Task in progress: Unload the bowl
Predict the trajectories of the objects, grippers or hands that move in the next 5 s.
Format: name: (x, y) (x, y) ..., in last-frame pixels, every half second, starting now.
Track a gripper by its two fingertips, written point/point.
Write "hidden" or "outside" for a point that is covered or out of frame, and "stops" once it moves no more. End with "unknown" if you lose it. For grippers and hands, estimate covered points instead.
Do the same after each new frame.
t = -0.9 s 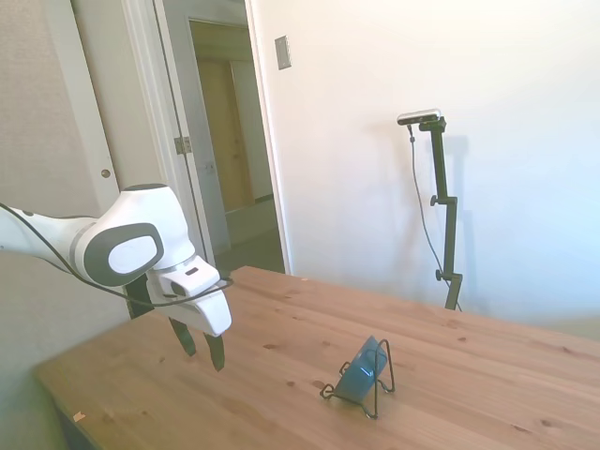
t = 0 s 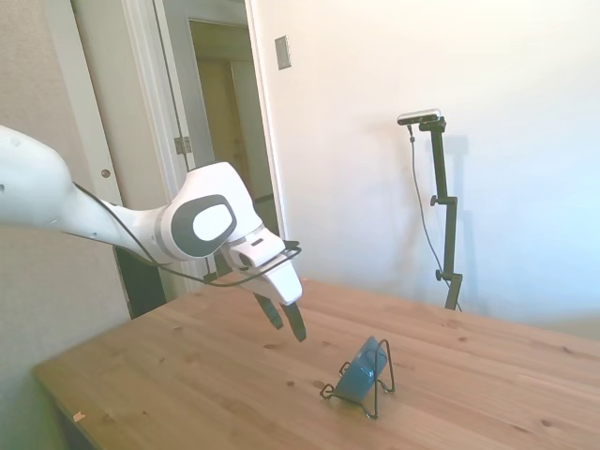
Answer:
blue bowl: (361, 370) (361, 370) (361, 370) (361, 370) (361, 370) (356, 372) (356, 369) (317, 358) (268, 345) (239, 344) (243, 350)
gripper: (304, 337)/(284, 326) (324, 351)/(306, 340) (359, 359)/(345, 351) (364, 366)/(350, 359) (368, 376)/(357, 370) (370, 383)/(365, 381) (366, 378)/(365, 378) (351, 352)/(351, 352) (280, 334)/(280, 334) (252, 350)/(252, 350) (259, 359)/(259, 359)

